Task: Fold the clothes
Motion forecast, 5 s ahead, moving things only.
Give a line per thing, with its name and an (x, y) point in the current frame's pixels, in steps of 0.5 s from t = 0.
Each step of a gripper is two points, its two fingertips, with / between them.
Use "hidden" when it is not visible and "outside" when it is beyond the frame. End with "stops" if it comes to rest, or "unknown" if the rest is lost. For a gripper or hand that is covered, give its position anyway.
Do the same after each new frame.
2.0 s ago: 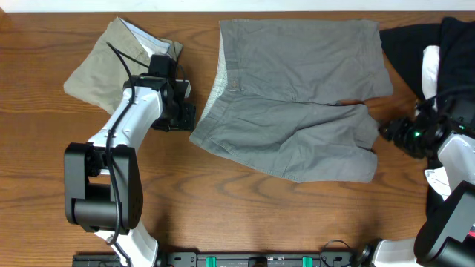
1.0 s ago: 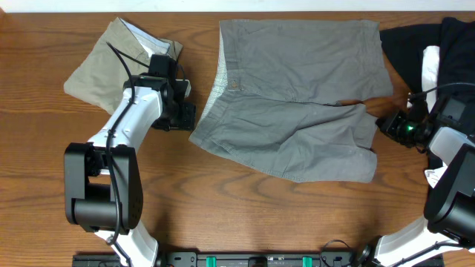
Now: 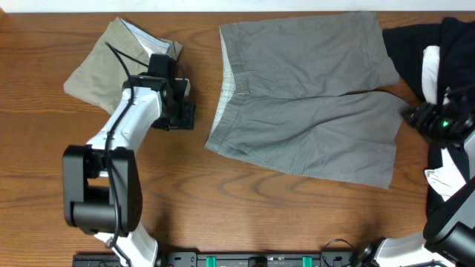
grey shorts: (309, 97) (309, 97) (309, 97) (309, 97) (309, 97) (303, 102) (296, 108) stops
robot's left gripper: (174, 122)/(193, 123) (172, 107)/(196, 108) (178, 113)/(203, 113) (179, 121)/(205, 121) (203, 147)/(224, 151) (207, 155)/(208, 155) (196, 160)/(198, 160) (194, 153)/(198, 153) (187, 149)/(195, 147) stops
robot's right gripper: (402, 115)/(415, 127) (385, 159)/(400, 173) (375, 175)/(389, 188) (390, 201)/(390, 201) (391, 178)/(402, 189) (388, 175)/(400, 187) (367, 183)/(382, 197) (358, 181)/(373, 195) (349, 178)/(367, 193) (341, 196)/(363, 209) (343, 204)/(352, 211)

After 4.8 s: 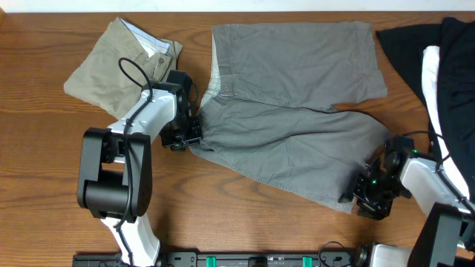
robot's left gripper: (187, 149)/(196, 147) (186, 149)/(196, 147) (186, 149)/(196, 147) (184, 145)/(197, 142) (183, 142)/(197, 139) (183, 142)/(197, 139) (183, 142)/(197, 139) (183, 142)/(197, 139) (183, 143)/(197, 140) (181, 144)/(201, 139) (187, 157)/(202, 145)
robot's right gripper: (340, 201)/(357, 212) (347, 206)/(347, 207) (353, 182)/(353, 182) (347, 174)/(351, 176) (337, 194)/(350, 203) (340, 198)/(352, 211) (345, 192)/(354, 202) (348, 202)/(348, 202) (363, 165)/(363, 165) (360, 155)/(360, 155) (360, 152)/(360, 152)

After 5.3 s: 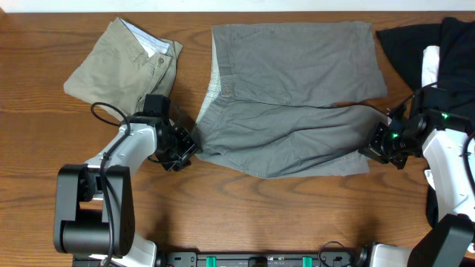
grey shorts: (293, 99) (293, 95) (283, 102) (278, 102) (289, 87) (278, 84) (273, 84) stops
robot's left gripper: (191, 162)/(202, 152) (197, 147)/(197, 146) (188, 164)/(188, 163) (186, 143)/(186, 142) (196, 89)/(196, 89) (184, 76)/(184, 76) (168, 72)/(184, 65) (168, 87)/(188, 80) (179, 120)/(198, 116) (170, 130)/(191, 127) (191, 132)/(192, 133)
robot's right gripper: (360, 150)/(360, 150) (364, 141)/(364, 141) (380, 138)/(380, 138) (387, 87)/(387, 87) (381, 24)/(381, 24) (353, 25)/(353, 25) (334, 25)/(343, 31) (322, 55)/(329, 62) (312, 86)/(328, 89) (339, 101)/(363, 104) (341, 104)/(362, 106)

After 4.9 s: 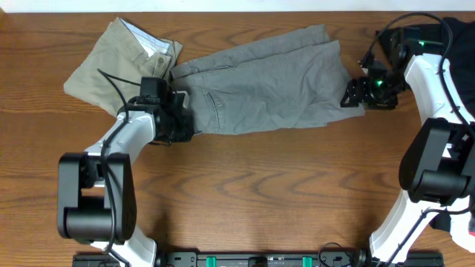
grey shorts: (272, 84) (270, 85) (268, 87) (269, 92) (271, 98) stops
robot's left gripper: (189, 132)/(193, 132) (190, 132)/(191, 132) (180, 128)/(181, 128) (180, 128)/(181, 128) (179, 129)/(179, 129) (168, 144)/(187, 144) (161, 106)/(186, 107) (170, 94)/(191, 92) (180, 94)/(195, 92) stops
robot's right gripper: (342, 104)/(364, 107) (352, 113)/(352, 113) (360, 121)/(373, 123) (344, 123)/(353, 124) (373, 132)/(373, 132) (382, 133)/(399, 135) (354, 64)/(370, 65) (336, 67)/(351, 69) (330, 66)/(339, 67) (331, 69)/(336, 70) (335, 67)/(335, 67)

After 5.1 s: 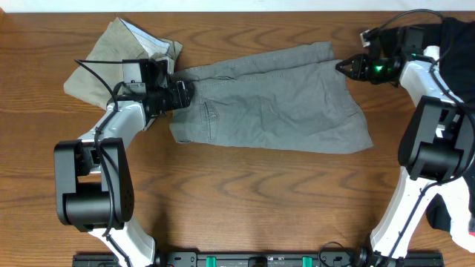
grey shorts: (272, 102) (274, 95) (278, 86) (279, 85) (278, 86) (280, 87) (284, 94) (288, 102) (288, 102) (287, 102) (265, 108)
robot's left gripper: (178, 93)/(193, 91) (183, 82)/(184, 82) (180, 59)/(181, 59) (172, 70)/(188, 66) (191, 83)/(200, 83) (194, 109)/(197, 109) (175, 111)/(192, 112) (175, 117)/(201, 115) (188, 122)/(209, 115) (207, 118)/(215, 114) (191, 126)/(191, 126)
robot's right gripper: (338, 66)/(338, 66) (345, 47)/(345, 47) (350, 31)/(350, 31) (341, 35)/(352, 39) (340, 91)/(345, 93) (345, 112)/(347, 113) (370, 140)/(372, 141) (347, 88)/(360, 91) (311, 117)/(316, 118) (312, 120)/(317, 121) (320, 119)/(322, 119)

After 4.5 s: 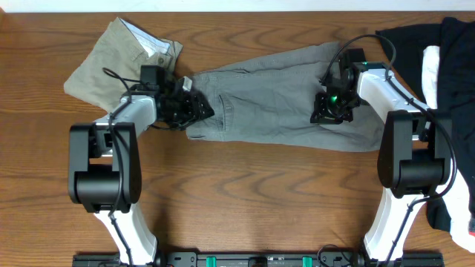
grey shorts: (288, 102) (266, 107) (245, 113) (244, 116) (251, 118) (253, 119) (256, 123) (251, 119) (215, 89) (180, 60) (147, 37)
robot's left gripper: (205, 118)/(215, 113) (195, 129)/(196, 128) (180, 88)/(181, 88) (255, 111)/(265, 118) (227, 81)/(253, 93) (196, 103)/(212, 103) (201, 112)/(222, 109) (204, 124)/(229, 120) (233, 122)/(241, 121) (225, 80)/(226, 80) (110, 43)/(110, 43)
robot's right gripper: (312, 120)/(317, 121) (319, 121)/(321, 122) (337, 81)/(340, 82) (338, 84)/(341, 84) (328, 84)/(336, 85) (265, 116)/(270, 114) (301, 141)/(305, 140) (300, 125)/(305, 124) (299, 111)/(304, 109) stops

